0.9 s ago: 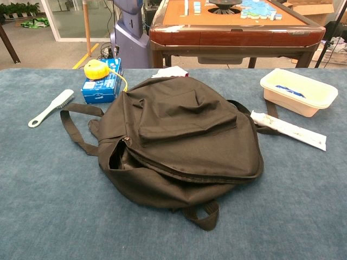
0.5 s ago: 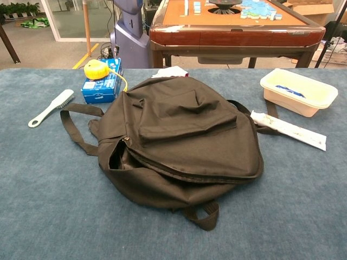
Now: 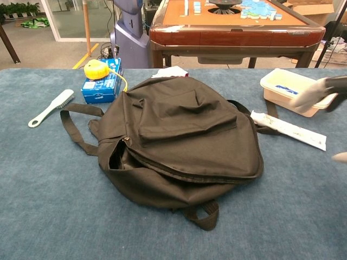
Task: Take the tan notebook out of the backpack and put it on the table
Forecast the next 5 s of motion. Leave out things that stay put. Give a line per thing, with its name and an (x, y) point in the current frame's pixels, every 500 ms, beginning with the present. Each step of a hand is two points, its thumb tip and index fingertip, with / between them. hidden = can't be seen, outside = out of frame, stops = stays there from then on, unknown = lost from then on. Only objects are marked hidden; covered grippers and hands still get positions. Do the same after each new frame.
black backpack: (177, 144) (177, 144) (177, 144) (176, 144) (175, 143) (175, 138) (175, 134) (175, 134) (176, 135) stops
left robot hand: outside outside outside outside outside (50, 105)/(76, 95) (114, 135)/(130, 124) (142, 150)/(156, 135) (136, 152)/(149, 135) (145, 162)/(179, 132) (154, 167)/(189, 140)
right robot hand: (332, 158)/(291, 105) (228, 178)/(197, 135) (192, 187)/(166, 147) (186, 150)/(169, 130) (178, 113)/(170, 98) (162, 77)/(159, 68) (145, 57)/(144, 50) (140, 57)/(141, 50) (144, 63)/(143, 56) (147, 65)/(146, 57) (152, 66)/(151, 58)

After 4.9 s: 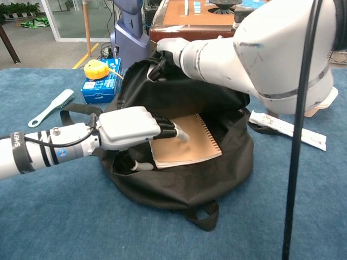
tan spiral notebook: (179, 135) (183, 134) (185, 131) (186, 128) (181, 121) (157, 96) (88, 60) (44, 42) (61, 52) (92, 83) (104, 147)
black backpack: (176, 136) (176, 137) (176, 137) (176, 137) (177, 137) (177, 139) (177, 143) stops
left robot hand: (152, 167)/(188, 140) (161, 166)/(192, 136) (168, 157)/(191, 137) (177, 147)/(189, 134) (177, 122)/(183, 110) (138, 67)/(141, 51) outside outside (74, 24)/(72, 12) (94, 69)/(108, 35) (34, 53)/(50, 43)
right robot hand: (151, 66)/(150, 58) (155, 68)/(153, 60) (156, 68)/(154, 60) (160, 67)/(158, 60) (169, 70)/(166, 63) (184, 83)/(176, 73) (184, 122)/(165, 91) (209, 125)/(181, 76) (256, 98)/(228, 40) (297, 80)/(273, 19) (345, 80)/(325, 21)

